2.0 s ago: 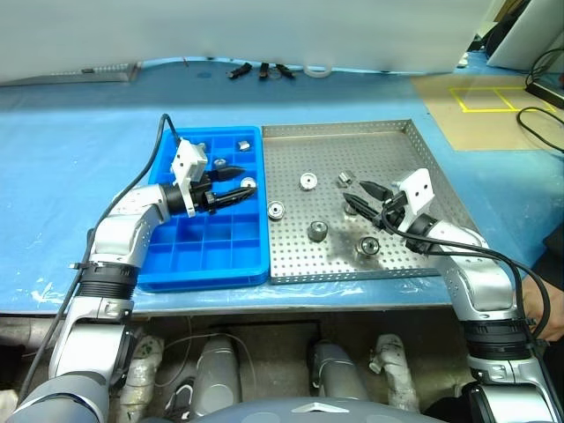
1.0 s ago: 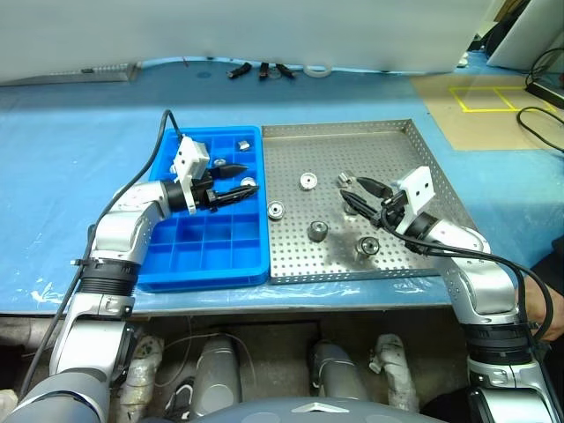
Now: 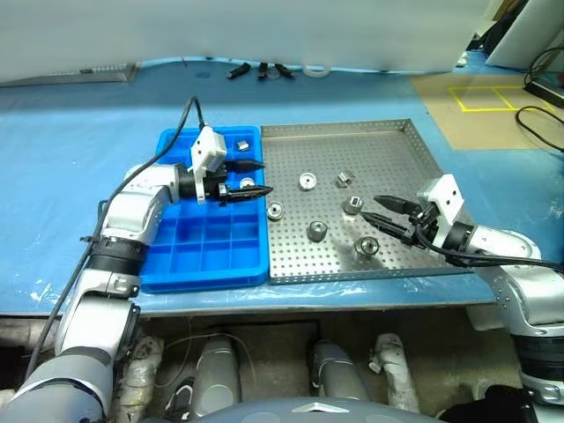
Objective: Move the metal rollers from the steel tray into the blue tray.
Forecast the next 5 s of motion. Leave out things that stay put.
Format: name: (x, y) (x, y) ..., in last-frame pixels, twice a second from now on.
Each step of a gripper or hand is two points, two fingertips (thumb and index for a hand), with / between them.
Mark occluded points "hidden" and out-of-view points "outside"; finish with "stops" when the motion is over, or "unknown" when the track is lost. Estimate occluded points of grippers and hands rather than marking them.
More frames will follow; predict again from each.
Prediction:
metal roller: (275, 211) (274, 212) (266, 213) (256, 211) (254, 212) (253, 212) (256, 203) (262, 158) (211, 146) (173, 189) (174, 199)
metal roller: (317, 231) (316, 233) (309, 232) (298, 230) (295, 230) (295, 231) (298, 231) (303, 231) (309, 233) (330, 236) (340, 238)
metal roller: (368, 247) (368, 249) (358, 245) (345, 241) (342, 240) (342, 242) (345, 243) (352, 244) (355, 249) (378, 258) (388, 262)
metal roller: (352, 206) (353, 207) (344, 204) (330, 201) (328, 200) (328, 201) (331, 202) (337, 203) hidden hidden hidden
metal roller: (345, 179) (345, 180) (335, 178) (321, 175) (318, 175) (318, 176) (322, 176) (329, 177) (337, 178) hidden hidden
left gripper: (265, 166)/(273, 189) (307, 184)/(305, 208) (285, 197)/(279, 220) (266, 208)/(257, 230) (263, 209)/(254, 228) (263, 208)/(255, 229) (267, 197)/(259, 214) (273, 151)/(272, 168) (221, 137)/(226, 155) (178, 178)/(190, 190) (174, 186)/(190, 196)
right gripper: (360, 213)/(374, 197) (351, 210)/(366, 197) (350, 216)/(367, 205) (350, 221)/(368, 212) (346, 223)/(365, 214) (336, 227)/(353, 216) (336, 223)/(353, 212) (327, 223)/(345, 211) (285, 209)/(297, 189) (263, 196)/(270, 174) (261, 195)/(268, 173)
hand on the right: outside outside outside (505, 282)/(511, 293) (501, 281)/(507, 292) (502, 282)/(508, 292) (507, 286)/(512, 296) (514, 293)/(519, 303) (526, 301)/(530, 313) (549, 335)/(553, 344) (556, 352)/(561, 360)

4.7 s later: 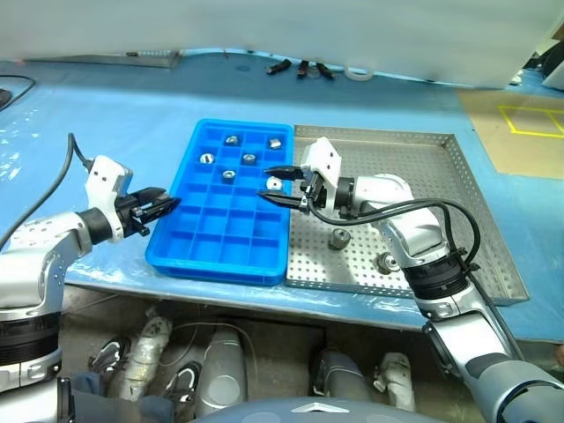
metal roller: (164, 201) (180, 197) (196, 194) (197, 193) (175, 200) (158, 207) (153, 212) (150, 213) hidden hidden hidden
metal roller: (339, 238) (340, 238) (340, 237) (338, 236) (323, 233) (310, 231) (305, 230) (300, 231) (290, 182) (253, 189) (210, 213)
metal roller: (388, 263) (389, 262) (389, 261) (388, 259) (372, 252) (357, 246) (351, 246) (349, 245) (352, 245) (365, 252) (381, 261)
metal roller: hidden hidden hidden hidden (349, 205) (345, 205) (339, 204) (337, 204) (338, 205) hidden hidden
metal roller: hidden hidden (377, 188) hidden (341, 179) (337, 179) (330, 179) (328, 178) (329, 178) hidden hidden
left gripper: (167, 190)/(182, 200) (178, 182)/(196, 193) (190, 174)/(210, 186) (223, 157)/(242, 177) (282, 177)/(289, 204) (311, 206)/(312, 234) (315, 219)/(315, 248) (310, 226)/(310, 244) (302, 176)/(303, 193) (264, 182)/(269, 196) (218, 204)/(228, 216)
right gripper: (256, 193)/(263, 171) (264, 196)/(271, 175) (272, 199)/(279, 178) (292, 194)/(303, 176) (322, 204)/(338, 188) (340, 219)/(358, 205) (346, 231)/(367, 218) (341, 223)/(361, 210) (324, 199)/(342, 183) (298, 197)/(312, 177) (270, 201)/(279, 179)
hand on the right: (556, 352)/(561, 360) (556, 352)/(561, 360) (556, 352)/(561, 360) (554, 348)/(559, 358) (542, 321)/(546, 333) (527, 301)/(532, 313) (515, 296)/(520, 307) (512, 293)/(518, 304) (530, 281)/(534, 299) outside outside

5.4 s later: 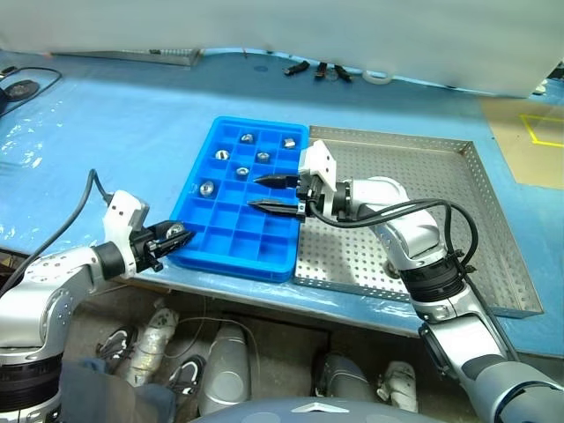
metal roller: (207, 188) hidden hidden (153, 211) (140, 221) (138, 223) (134, 226) (131, 227) hidden (194, 195) (192, 196)
metal roller: (175, 232) hidden hidden (141, 263) (132, 274) (130, 279) (126, 281) (124, 283) (179, 246) stops
metal roller: (394, 268) (387, 262) (379, 255) (354, 244) (346, 240) (344, 238) (339, 225) (310, 174) (241, 185) (211, 209) (209, 219)
metal roller: hidden hidden (365, 212) (342, 204) hidden hidden hidden (329, 202) (365, 214) (379, 219) (376, 218)
metal roller: hidden hidden (356, 184) (333, 177) (320, 176) (317, 175) (315, 175) hidden hidden hidden hidden
left gripper: (181, 222)/(196, 233) (228, 199)/(240, 216) (286, 176)/(295, 200) (348, 203)/(349, 232) (351, 224)/(351, 254) (347, 229)/(349, 258) (340, 216)/(346, 238) (309, 165)/(321, 185) (240, 177)/(254, 194) (209, 201)/(225, 216) (227, 187)/(243, 207)
right gripper: (248, 204)/(253, 180) (278, 198)/(287, 175) (315, 190)/(328, 169) (360, 198)/(383, 185) (375, 208)/(401, 197) (377, 213)/(403, 202) (372, 207)/(398, 195) (344, 191)/(365, 175) (291, 182)/(304, 162) (270, 184)/(279, 163) (284, 180)/(295, 160)
hand on the right: outside outside outside (537, 277)/(543, 293) (511, 276)/(518, 285) (504, 274)/(511, 284) (504, 268)/(511, 281) (522, 263)/(527, 282) outside outside outside

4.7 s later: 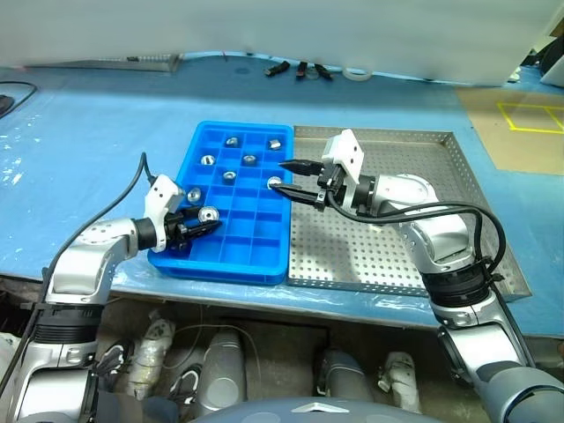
metal roller: (194, 195) (191, 197) hidden hidden hidden hidden (168, 204) (179, 200) (199, 191) (206, 188) (203, 189)
metal roller: (178, 244) (176, 245) hidden hidden hidden hidden (156, 256) (165, 250) (183, 239) (188, 235) (186, 235)
metal roller: (208, 216) (210, 220) hidden hidden hidden (189, 229) (189, 230) (199, 226) (217, 218) stops
metal roller: (377, 219) (375, 218) (363, 212) (356, 208) (356, 208) (352, 202) (332, 179) (285, 166) (256, 177) (252, 195) (251, 200)
metal roller: hidden hidden (350, 181) (349, 180) (348, 180) (348, 180) hidden hidden (389, 192) (388, 191) hidden
left gripper: (205, 208)/(222, 223) (241, 173)/(257, 196) (286, 163)/(298, 190) (308, 166)/(317, 194) (306, 167)/(316, 194) (293, 166)/(303, 193) (257, 159)/(269, 187) (202, 173)/(220, 196) (171, 192)/(195, 210) (174, 195)/(198, 214) (208, 175)/(228, 196)
right gripper: (269, 185)/(278, 164) (295, 176)/(307, 157) (328, 180)/(345, 164) (348, 195)/(367, 186) (346, 203)/(366, 198) (336, 198)/(355, 194) (312, 177)/(330, 168) (266, 169)/(279, 155) (236, 184)/(249, 167) (238, 194)/(254, 174) (265, 171)/(285, 152)
hand on the right: outside (556, 344)/(561, 353) (547, 326)/(552, 337) (537, 313)/(542, 324) (534, 313)/(540, 323) (534, 313)/(540, 323) (536, 314)/(542, 325) (548, 331)/(553, 341) outside outside outside

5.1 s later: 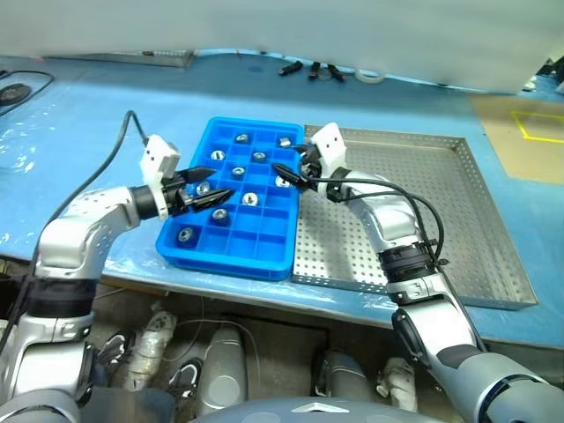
metal roller: (203, 189) hidden hidden hidden hidden (167, 203) hidden (208, 188) (208, 188) (204, 188) hidden
metal roller: (186, 234) (159, 249) hidden hidden hidden (153, 254) (160, 251) (183, 236) (189, 233) (187, 233) (170, 241)
metal roller: (219, 216) (192, 225) (190, 226) (189, 226) (189, 226) (187, 229) (195, 226) (218, 216) (224, 214) (220, 215) (203, 220)
metal roller: (250, 200) (223, 202) (221, 203) (219, 204) (359, 133) hidden (391, 181) (417, 192) (424, 195) (417, 192) hidden
metal roller: hidden hidden hidden (348, 178) (347, 179) (337, 168) (282, 157) (250, 168) (253, 182) (253, 195) (234, 197)
left gripper: (216, 170)/(235, 191) (273, 159)/(287, 182) (275, 160)/(289, 184) (277, 162)/(290, 186) (275, 163)/(287, 187) (267, 159)/(280, 183) (227, 165)/(247, 188) (187, 188)/(211, 206) (183, 188)/(209, 206) (204, 173)/(226, 193) (265, 152)/(281, 174)
right gripper: (271, 165)/(292, 146) (325, 160)/(352, 152) (330, 164)/(353, 157) (334, 167)/(355, 161) (334, 176)/(352, 168) (325, 167)/(343, 161) (270, 162)/(287, 151) (238, 176)/(255, 162) (241, 189)/(257, 175) (254, 177)/(274, 160) (310, 157)/(333, 149)
hand on the right: outside (504, 99)/(492, 91) (365, 150)/(353, 146) (226, 201)/(214, 202) (336, 136)/(324, 132) (441, 166)/(424, 164) outside outside outside outside outside
hand on the left: outside (559, 211)/(548, 217) (536, 215)/(522, 219) (513, 219)/(496, 222) (513, 219)/(496, 222) (527, 243)/(519, 252) outside outside outside outside outside

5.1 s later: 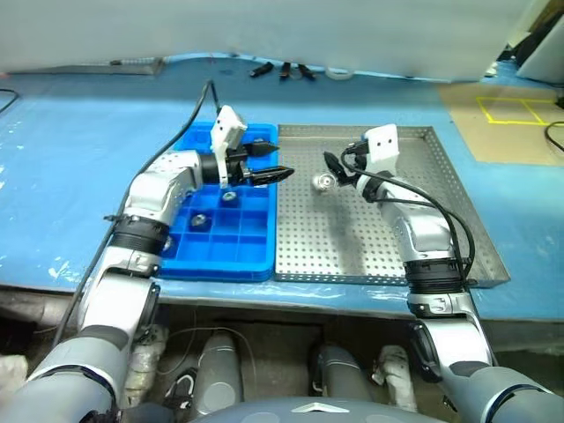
metal roller: hidden hidden hidden hidden (168, 202) (187, 195) (208, 186) (214, 185) hidden hidden hidden
metal roller: (166, 243) hidden hidden hidden (154, 252) (171, 242) (190, 231) (195, 230) (191, 231) (182, 234) (169, 240)
metal roller: (198, 221) (191, 225) (190, 225) (189, 226) (189, 226) (204, 220) (223, 214) (229, 212) (225, 212) (216, 214) (203, 219)
metal roller: hidden hidden hidden hidden (331, 137) (290, 158) (255, 191) (255, 219) (249, 232) (238, 240) (224, 247)
metal roller: (229, 197) (222, 199) (221, 200) (220, 200) (220, 201) (237, 198) (256, 195) (261, 193) (256, 193) (247, 192) (234, 194)
left gripper: (279, 147)/(294, 170) (290, 150)/(303, 175) (290, 154)/(302, 180) (288, 155)/(300, 181) (255, 147)/(269, 172) (213, 171)/(232, 192) (186, 200)/(210, 219) (189, 207)/(214, 227) (208, 194)/(231, 215) (231, 172)/(251, 194) (255, 155)/(272, 177)
right gripper: (323, 152)/(347, 147) (346, 160)/(367, 153) (358, 174)/(376, 164) (358, 171)/(374, 161) (324, 140)/(342, 135) (273, 160)/(290, 151) (235, 199)/(252, 184) (236, 227)/(251, 211) (252, 212)/(270, 198) (279, 172)/(302, 163) (303, 145)/(330, 139)

